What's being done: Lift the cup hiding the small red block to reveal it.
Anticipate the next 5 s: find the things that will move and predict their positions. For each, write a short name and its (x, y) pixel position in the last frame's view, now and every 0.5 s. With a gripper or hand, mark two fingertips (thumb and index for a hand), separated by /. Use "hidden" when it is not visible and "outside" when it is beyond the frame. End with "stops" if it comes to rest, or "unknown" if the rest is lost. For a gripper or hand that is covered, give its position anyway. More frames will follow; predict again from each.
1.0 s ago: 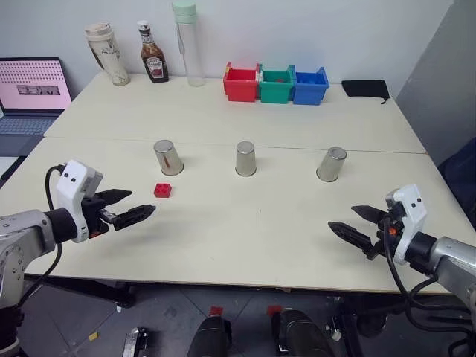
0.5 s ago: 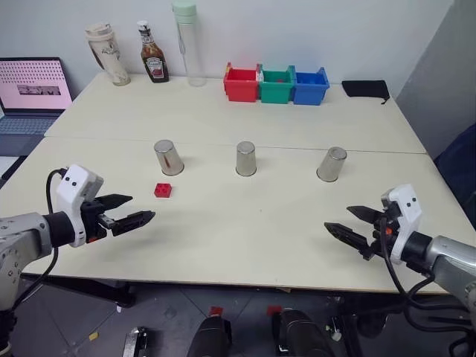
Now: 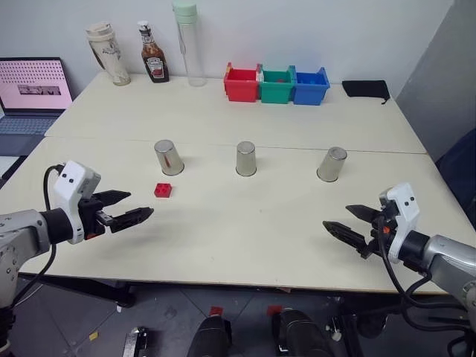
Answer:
steel cup: (169, 158) (169, 158) (166, 162) (158, 176) (160, 155) hidden hidden (238, 157) stops
steel cup: (245, 158) (245, 158) (245, 158) (245, 158) (235, 159) (184, 159) (163, 152) stops
left gripper: (132, 194)/(154, 210) (132, 194)/(154, 210) (132, 195)/(154, 211) (134, 196)/(155, 211) (135, 193)/(156, 208) (137, 192)/(157, 208) (138, 191)/(158, 208) (160, 196)/(181, 216) (176, 187)/(201, 205) (185, 186)/(210, 203) (187, 183)/(211, 199)
right gripper: (345, 207)/(322, 222) (343, 208)/(321, 222) (343, 207)/(320, 220) (343, 205)/(320, 217) (343, 205)/(320, 217) (342, 205)/(319, 217) (340, 206)/(318, 218) (321, 204)/(299, 221) (265, 161)/(243, 173) (248, 152)/(228, 167) (245, 148)/(227, 161)
hand on the left: outside outside (186, 163)/(148, 151) (174, 187)/(144, 184) (186, 165)/(154, 154) (234, 149)/(215, 138) outside (316, 133)/(292, 126) outside outside outside
hand on the right: outside outside outside outside (394, 140)/(382, 147) (213, 144)/(196, 150) (172, 154)/(144, 159) outside outside outside outside

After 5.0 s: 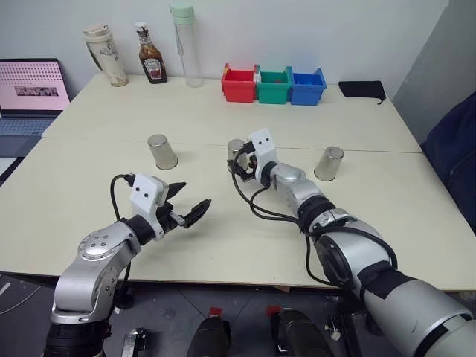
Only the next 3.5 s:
steel cup: (238, 157) (238, 157) (238, 157) (239, 156) (239, 156) (234, 155) (217, 158) (210, 160)
left gripper: (187, 183)/(211, 199) (183, 173)/(208, 189) (212, 157)/(234, 173) (226, 151)/(248, 166) (230, 151)/(249, 160) (225, 150)/(244, 158) (209, 157)/(229, 166) (201, 158)/(225, 167)
right gripper: (245, 148)/(227, 161) (242, 145)/(222, 157) (286, 174)/(266, 196) (299, 192)/(278, 217) (303, 198)/(281, 222) (304, 198)/(281, 222) (301, 195)/(280, 218) (301, 194)/(279, 216)

